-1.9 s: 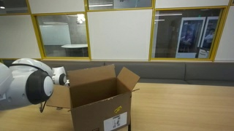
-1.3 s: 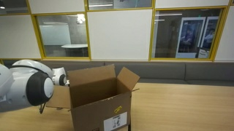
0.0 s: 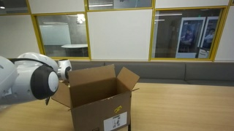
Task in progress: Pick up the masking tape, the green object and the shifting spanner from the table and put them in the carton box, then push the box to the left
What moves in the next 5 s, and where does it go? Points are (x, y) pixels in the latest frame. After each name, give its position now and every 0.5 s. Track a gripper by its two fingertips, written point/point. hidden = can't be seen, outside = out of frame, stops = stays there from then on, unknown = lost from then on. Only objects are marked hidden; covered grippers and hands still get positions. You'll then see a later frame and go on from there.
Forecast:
open cardboard box: (98, 102) (98, 102) (98, 102) (98, 102) (98, 102) (98, 102) (98, 102) (100, 102) (103, 104) (107, 105) (122, 105)
metal shifting spanner: hidden hidden (74, 68) (80, 64) (89, 59) (93, 63) (93, 79) hidden hidden hidden hidden
gripper: (74, 97)/(71, 97) (78, 83)/(75, 83) (76, 70)/(73, 70) (84, 62)/(81, 63) (95, 57)/(92, 57) (99, 59)/(96, 60) (99, 77)/(96, 77) (101, 97)/(97, 97) (108, 113)/(105, 112) (123, 116)/(120, 115) (139, 118)/(135, 117)

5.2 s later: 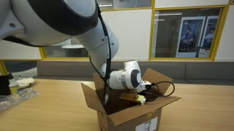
open cardboard box: (129, 105) (134, 105) (134, 103) (133, 102) (132, 100) (132, 100) (132, 100) (132, 100) (132, 100) (136, 100) (140, 100)
gripper: (145, 119)/(141, 118) (152, 114)/(145, 112) (148, 90)/(136, 91) (141, 68)/(130, 71) (125, 57)/(114, 59) (102, 58)/(89, 58) (77, 69)/(61, 67) (63, 84)/(46, 81) (64, 103)/(48, 102) (77, 109)/(62, 114) (94, 107)/(82, 116)

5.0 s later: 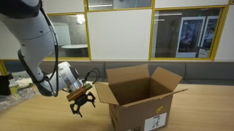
open cardboard box: (140, 100) (145, 101) (153, 102) (170, 105) (183, 106) (185, 106) (187, 106) stops
gripper: (94, 107)/(82, 116) (106, 100)/(99, 112) (119, 96)/(115, 109) (136, 98)/(133, 111) (154, 106)/(150, 118) (166, 111)/(159, 119) (158, 103)/(149, 107) (136, 84)/(126, 86) (124, 74)/(112, 75) (106, 71)/(94, 69) (111, 66)/(97, 64)

